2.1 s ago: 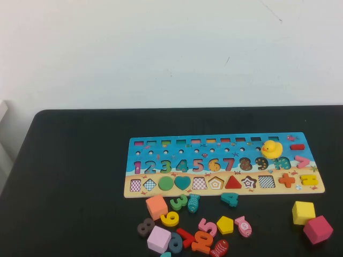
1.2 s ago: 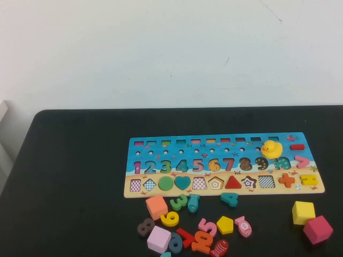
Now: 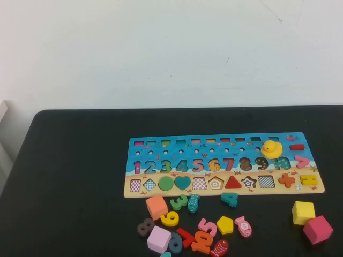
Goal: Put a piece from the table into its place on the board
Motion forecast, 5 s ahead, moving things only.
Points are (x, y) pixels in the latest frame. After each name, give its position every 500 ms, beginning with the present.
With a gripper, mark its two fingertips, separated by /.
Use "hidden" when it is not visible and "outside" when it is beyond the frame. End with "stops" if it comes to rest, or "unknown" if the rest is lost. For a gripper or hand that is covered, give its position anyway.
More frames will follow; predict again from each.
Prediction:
yellow pentagon piece: (225, 225) (225, 225) (225, 225) (225, 225) hidden hidden hidden hidden hidden hidden (220, 177)
robot's right gripper: outside (331, 184)/(332, 184) (267, 199)/(268, 199) (223, 229)/(237, 216) (223, 231)/(239, 215) (222, 229)/(235, 212) (219, 234)/(232, 216) (222, 235)/(234, 218) (223, 234)/(235, 218) (223, 221)/(233, 208) (207, 173)/(219, 161)

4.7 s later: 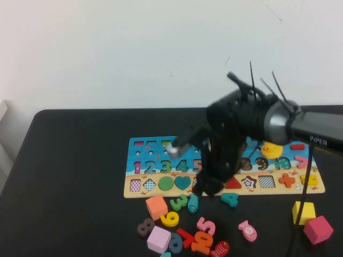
robot's right gripper: (211, 194)/(222, 182) (214, 183)/(227, 172) (213, 187)/(227, 179) (209, 184)/(223, 176) (210, 184)/(223, 176) (210, 184)/(224, 176) (209, 183)/(224, 176) (210, 187)/(225, 180) (208, 188)/(227, 179) (207, 176)/(226, 167) (218, 172)/(219, 171)

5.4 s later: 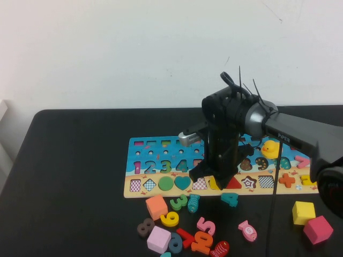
robot's right gripper: (220, 185)/(221, 184) (218, 186)/(219, 186) (213, 187)/(214, 187) (217, 192)/(218, 192) (216, 193)/(217, 193) (213, 183)/(214, 183) (222, 185)/(223, 185) (210, 185)/(211, 185) (202, 160)/(203, 160) (213, 123)/(214, 122) (289, 114)/(290, 114)

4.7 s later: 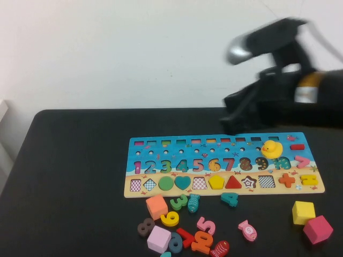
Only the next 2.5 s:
robot's right gripper: (229, 102)/(230, 101) (331, 136)/(332, 135) outside outside outside outside

